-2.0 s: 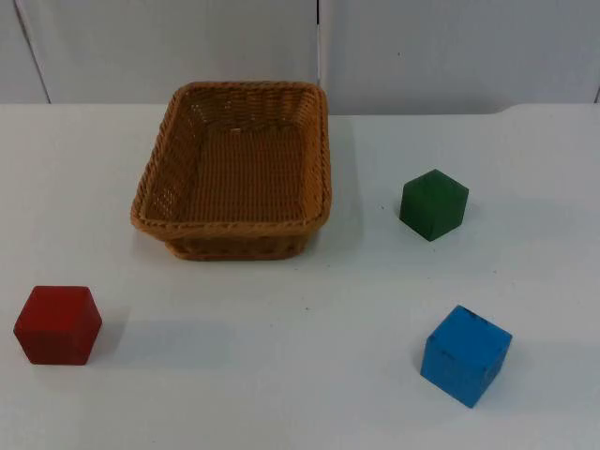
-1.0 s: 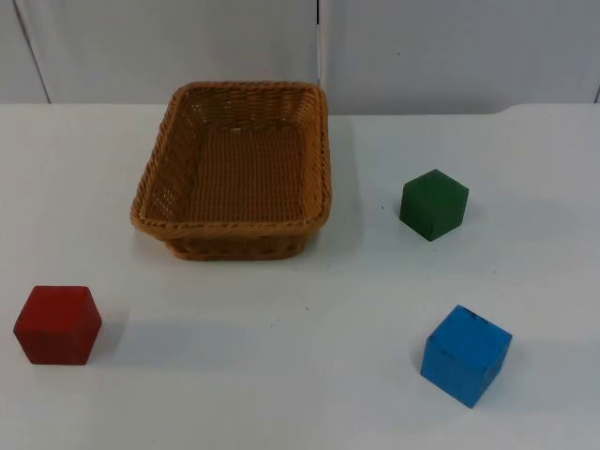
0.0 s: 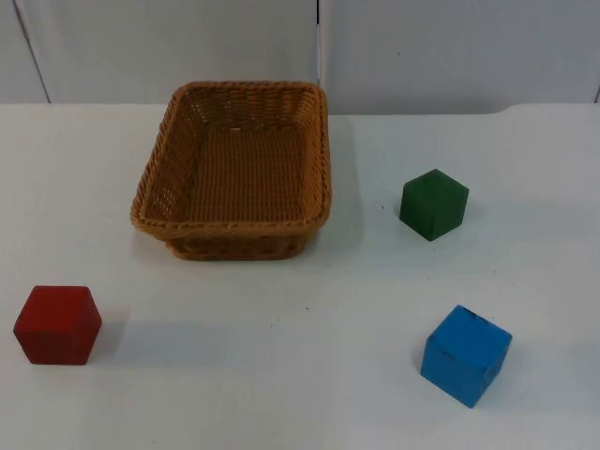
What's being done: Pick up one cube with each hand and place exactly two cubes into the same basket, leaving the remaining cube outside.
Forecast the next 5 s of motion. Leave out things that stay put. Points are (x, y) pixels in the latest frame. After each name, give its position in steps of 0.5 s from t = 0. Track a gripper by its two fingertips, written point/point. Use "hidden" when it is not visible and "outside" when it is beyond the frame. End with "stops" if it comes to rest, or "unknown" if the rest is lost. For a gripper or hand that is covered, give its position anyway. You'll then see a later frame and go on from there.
robot's left gripper: outside outside outside outside outside/(12, 205) outside/(36, 248) outside/(59, 277) outside/(78, 293) outside/(81, 297) outside/(82, 303) (4, 337)/(87, 339)
robot's right gripper: outside outside outside outside outside (503, 252)/(579, 223) (489, 285)/(561, 252) (484, 293)/(549, 251) (443, 342)/(500, 288) (413, 355)/(466, 303) (414, 362)/(466, 310)

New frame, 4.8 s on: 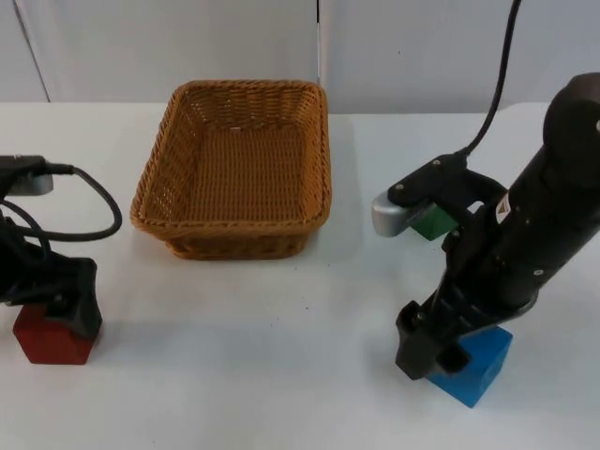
red cube: (58, 325) (58, 325) (58, 325) (48, 330) (28, 263) (9, 169) (3, 139) (12, 128) (46, 113) (109, 99) (175, 115)
blue cube: (466, 355) (466, 355) (466, 355) (461, 323) (460, 249) (466, 180) (466, 152) (448, 93) (378, 62) (318, 77) (303, 91)
robot's left gripper: (2, 324)/(85, 326) (4, 341)/(87, 344) (5, 342)/(87, 344) (17, 347)/(74, 349) (11, 302)/(58, 302) outside/(15, 174) outside/(12, 165) outside/(28, 150) (31, 141)/(78, 135) (81, 143)/(122, 138) (166, 139)/(202, 143)
robot's right gripper: (414, 363)/(467, 311) (414, 362)/(466, 310) (422, 389)/(468, 340) (430, 372)/(458, 343) (423, 270)/(454, 243) (438, 172)/(472, 145) (437, 167)/(473, 140) (422, 115)/(459, 91) (335, 73)/(371, 55) (283, 79)/(315, 64) (273, 98)/(303, 84)

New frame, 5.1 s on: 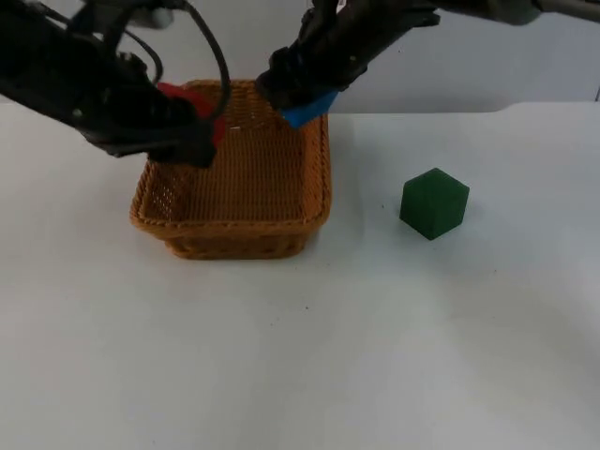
red cube: (187, 120) (197, 172) (195, 174) (198, 179) (216, 196) stops
blue cube: (302, 94) (286, 99) (284, 121) (281, 139) (273, 155) stops
robot's left gripper: (173, 151)/(208, 160) (181, 193)/(212, 211) (178, 196)/(210, 214) (178, 197)/(210, 215) (172, 187)/(216, 211) (154, 62)/(206, 89) outside outside outside outside outside
robot's right gripper: (274, 99)/(304, 86) (261, 103)/(291, 91) (263, 134)/(291, 122) (260, 139)/(288, 127) (254, 137)/(294, 121) (248, 20)/(294, 6) outside outside outside outside outside

